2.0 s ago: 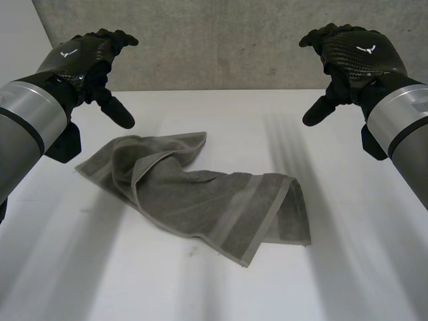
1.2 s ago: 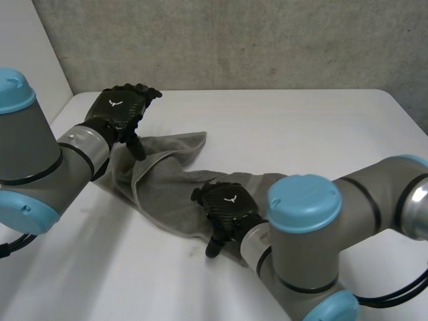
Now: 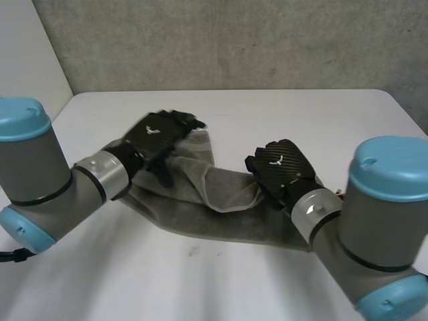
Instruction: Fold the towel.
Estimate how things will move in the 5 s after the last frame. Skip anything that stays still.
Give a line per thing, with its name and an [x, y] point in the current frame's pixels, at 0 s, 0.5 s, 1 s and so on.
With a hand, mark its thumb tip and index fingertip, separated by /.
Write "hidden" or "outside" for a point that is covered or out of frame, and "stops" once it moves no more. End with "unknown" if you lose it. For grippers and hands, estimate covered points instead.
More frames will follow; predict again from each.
grey towel: [204, 194] [208, 194] [230, 170] [220, 106] [229, 173] [232, 186] [212, 136] [187, 74] [178, 82] [192, 173] [205, 180]
left robot hand: [170, 185]/[204, 126] [193, 193]/[221, 164] [208, 135]/[220, 112] [190, 114]/[203, 72] [174, 171]/[197, 116] [197, 180]/[225, 139] [179, 122]/[201, 95] [148, 50]/[161, 36] [142, 72]/[150, 60] [157, 198]/[170, 172] [134, 182]/[156, 147]
right robot hand: [263, 191]/[250, 167] [285, 193]/[272, 174] [284, 133]/[274, 114] [277, 79]/[269, 58] [302, 178]/[291, 157] [310, 195]/[297, 174] outside outside outside [313, 186]/[303, 169] [328, 188]/[319, 169]

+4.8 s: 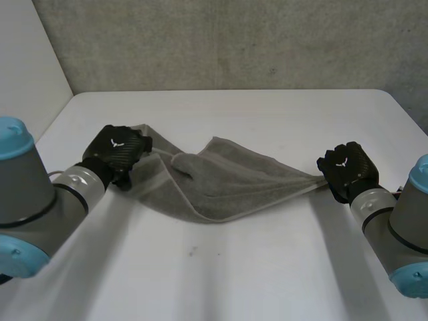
grey towel: [204, 179] [205, 182] [205, 182] [215, 170] [225, 167] [217, 111] [219, 122] [220, 132] [219, 136] [218, 141] [227, 176]
left robot hand: [126, 188]/[149, 147] [145, 174]/[166, 146] [146, 185]/[167, 162] [128, 148]/[142, 129] [87, 126]/[98, 105] [88, 41]/[94, 23] [112, 113]/[117, 94] [111, 141]/[116, 122] [103, 147]/[108, 129] [95, 153]/[99, 136] [85, 192]/[93, 173]
right robot hand: [330, 186]/[321, 167] [324, 190]/[315, 172] [323, 194]/[313, 177] [344, 171]/[330, 149] [368, 139]/[347, 114] [360, 36]/[351, 21] [319, 112]/[315, 95] [320, 140]/[317, 122] [334, 144]/[331, 126] [348, 148]/[346, 130] [372, 191]/[356, 172]

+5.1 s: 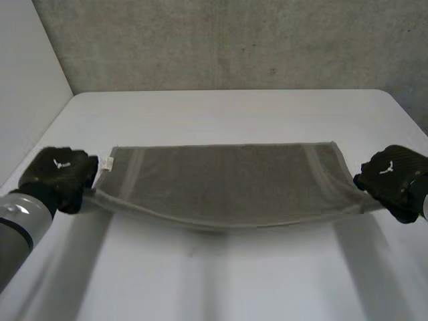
grey towel: [229, 185] [226, 179] [226, 174] [226, 172] [225, 171] [239, 181] [222, 190] [217, 192] [220, 193] [229, 196] [219, 201]
left robot hand: [83, 202]/[92, 183] [120, 158]/[126, 139] [120, 163]/[129, 120] [120, 172]/[125, 108] [114, 176]/[119, 114] [113, 175]/[117, 111] [117, 179]/[122, 117] [146, 215]/[162, 153] [152, 237]/[173, 175] [154, 223]/[172, 161] [168, 213]/[181, 151]
right robot hand: [377, 201]/[358, 183] [328, 153]/[321, 137] [335, 164]/[321, 125] [351, 195]/[336, 157] [356, 187]/[346, 163] [268, 148]/[253, 123] [247, 184]/[222, 140] [286, 213]/[264, 164] [293, 207]/[281, 178] [303, 200]/[293, 170] [274, 201]/[261, 160]

